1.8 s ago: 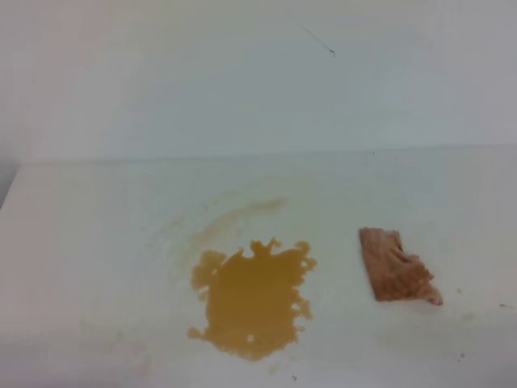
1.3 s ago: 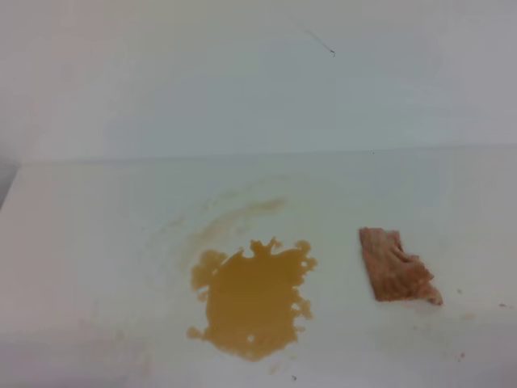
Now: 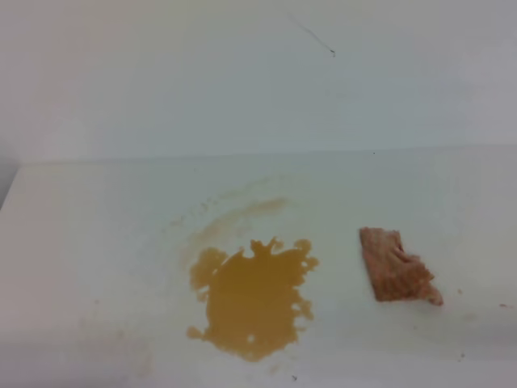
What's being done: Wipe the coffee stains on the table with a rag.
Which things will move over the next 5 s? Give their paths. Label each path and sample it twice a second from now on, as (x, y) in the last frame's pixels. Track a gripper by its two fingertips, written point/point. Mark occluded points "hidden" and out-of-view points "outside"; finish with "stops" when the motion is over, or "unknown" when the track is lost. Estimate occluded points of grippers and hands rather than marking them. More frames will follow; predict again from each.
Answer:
brown rag: (396, 268) (396, 268) (396, 268) (396, 268) (396, 268) (396, 269) (387, 262) (267, 304) (226, 311) (225, 297) (236, 264)
robot's right gripper: outside outside outside outside (418, 224)/(457, 208) (387, 265)/(425, 245) (386, 257)/(387, 256) (269, 282)/(269, 282) (216, 332)/(216, 331) (252, 296)/(252, 296) (257, 266)/(257, 266)

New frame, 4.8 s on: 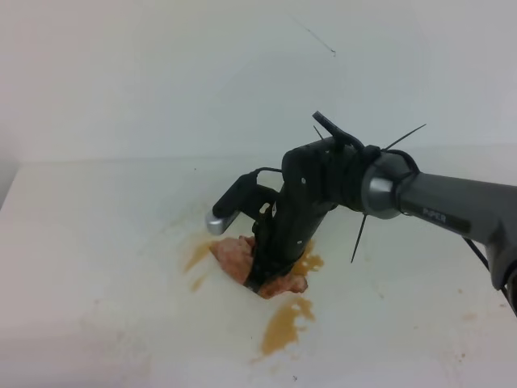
brown rag: (255, 268) (208, 259) (187, 278) (246, 238) (282, 235) (318, 233) (318, 247) (277, 287) (263, 316) (258, 316) (263, 280)
robot's right gripper: (270, 278)/(270, 278) (210, 247)/(210, 247) (196, 262)/(196, 262) (260, 244)/(260, 244) (279, 209)/(279, 209) (337, 204)/(337, 204) (329, 258)/(330, 257) (295, 315)/(295, 315) (279, 348)/(279, 347) (290, 360)/(290, 360) (310, 312)/(310, 311)

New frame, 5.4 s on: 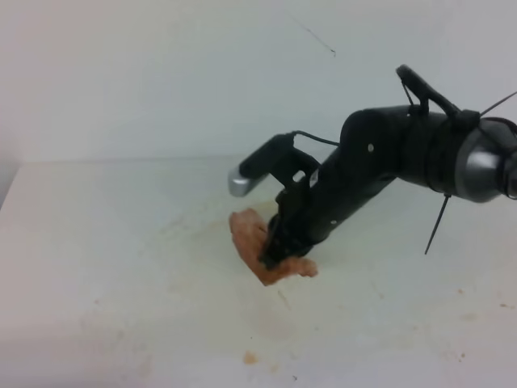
brown rag: (267, 251) (218, 250) (226, 274) (226, 273) (226, 272) (226, 272) (226, 272) (228, 272) (271, 226) (340, 276) (381, 306)
robot's right gripper: (264, 240)/(264, 239) (218, 232)/(226, 226) (211, 226)/(234, 205) (284, 152)/(285, 151) (325, 139)/(325, 139) (303, 202)/(318, 187) (224, 240)/(249, 209) (228, 262)/(240, 247) (294, 219)/(294, 218) (377, 262)/(391, 251) (394, 206)/(447, 169)

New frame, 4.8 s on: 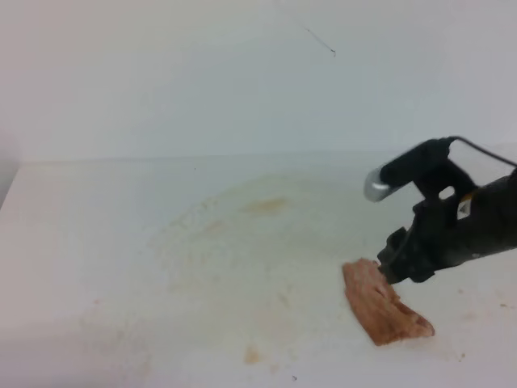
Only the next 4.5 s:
robot's right gripper: (379, 244)/(420, 214) (431, 168)/(492, 125) outside outside outside outside outside stops

